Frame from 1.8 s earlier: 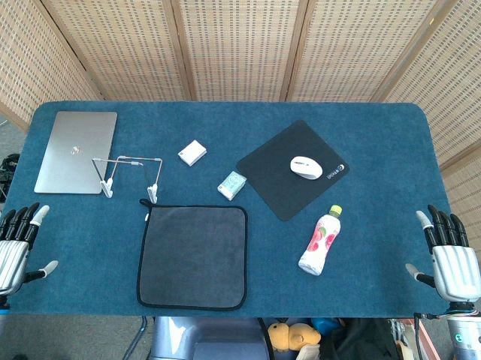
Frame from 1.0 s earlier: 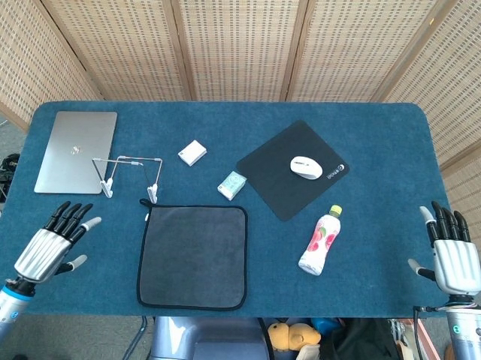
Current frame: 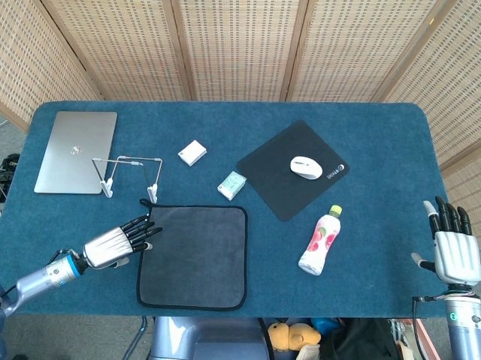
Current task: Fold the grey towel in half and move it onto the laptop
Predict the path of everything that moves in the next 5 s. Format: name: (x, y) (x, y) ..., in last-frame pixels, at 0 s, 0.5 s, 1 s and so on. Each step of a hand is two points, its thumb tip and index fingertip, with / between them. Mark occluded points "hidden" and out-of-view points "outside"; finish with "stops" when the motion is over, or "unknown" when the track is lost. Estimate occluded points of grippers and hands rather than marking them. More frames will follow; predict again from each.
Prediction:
grey and blue towel: (193, 256) (193, 256) (193, 256) (193, 256) (193, 256) (195, 256) (201, 256) (211, 256) (217, 256) stops
left robot hand: (129, 260)/(150, 247) (136, 259)/(155, 248) (142, 258)/(158, 249) (144, 258)/(156, 252) (147, 256)/(151, 254) (156, 255)/(160, 253) (181, 253)/(185, 251) (207, 252)/(213, 250) (229, 254)/(234, 253) (240, 254)/(245, 254) (247, 256)/(262, 252)
right robot hand: (413, 254)/(425, 202) (414, 254)/(427, 201) (415, 253)/(430, 201) (416, 253)/(431, 200) (415, 254)/(430, 201) (415, 254)/(431, 201) (418, 253)/(436, 200) (423, 252)/(442, 198) (426, 251)/(447, 197) (428, 250)/(450, 197) (429, 250)/(452, 197)

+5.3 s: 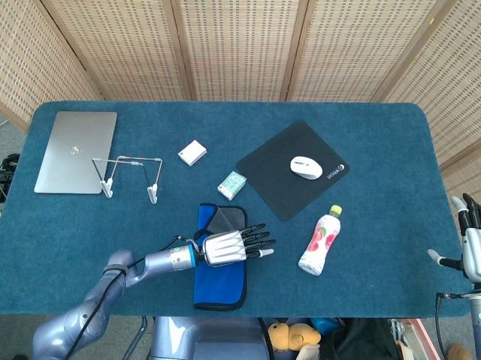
left robot hand: (251, 256)/(273, 251) (233, 240)/(250, 235) (196, 237)/(209, 231) (192, 239)/(201, 235) (196, 240)/(203, 237) (201, 240)/(207, 237) (206, 236)/(210, 234) (213, 232)/(218, 229) (238, 225)/(243, 223) (240, 218)/(252, 210) (220, 207)/(236, 192)

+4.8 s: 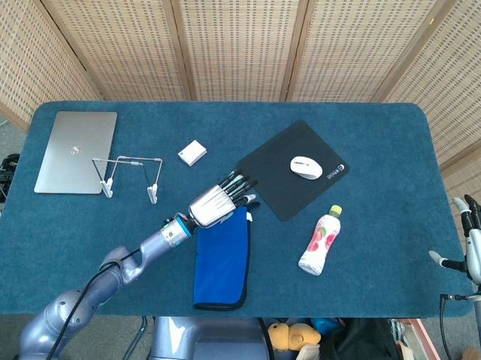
grey and blue towel: (222, 256) (222, 256) (222, 256) (222, 256) (222, 256) (222, 256) (222, 256) (222, 256) (222, 256) (222, 253) (220, 232)
left robot hand: (232, 214)/(255, 196) (202, 196)/(209, 184) (199, 204)/(204, 189) (203, 208)/(207, 194) (203, 211)/(207, 198) (204, 213)/(208, 201) (205, 213)/(208, 204) (206, 216)/(209, 209) (207, 216)/(209, 210) (208, 210)/(210, 204) (206, 191)/(207, 184)

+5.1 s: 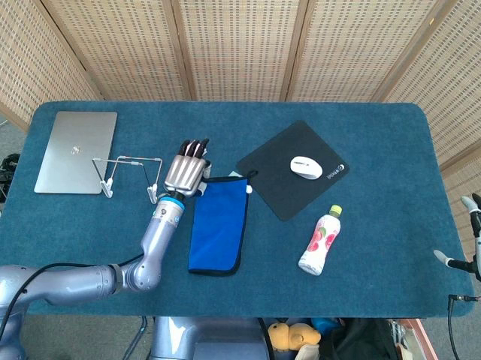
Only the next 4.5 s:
grey and blue towel: (219, 225) (206, 180) (164, 131) (133, 142) (109, 152) (102, 166) (107, 177) (113, 179) (116, 180) (121, 175)
left robot hand: (204, 184)/(206, 178) (185, 150)/(185, 142) (142, 119)/(142, 110) (105, 126)/(106, 116) (74, 143)/(75, 131) (59, 169)/(59, 156) (64, 191)/(64, 181) (77, 202)/(76, 182) (70, 213)/(66, 155) (43, 234)/(28, 173)
right robot hand: (434, 251)/(462, 197) (434, 252)/(462, 197) (431, 252)/(457, 198) (427, 253)/(452, 199) (425, 254)/(449, 199) (423, 256)/(448, 200) (423, 258)/(449, 201) (422, 260)/(448, 203) (420, 261)/(446, 203) (418, 262)/(443, 204)

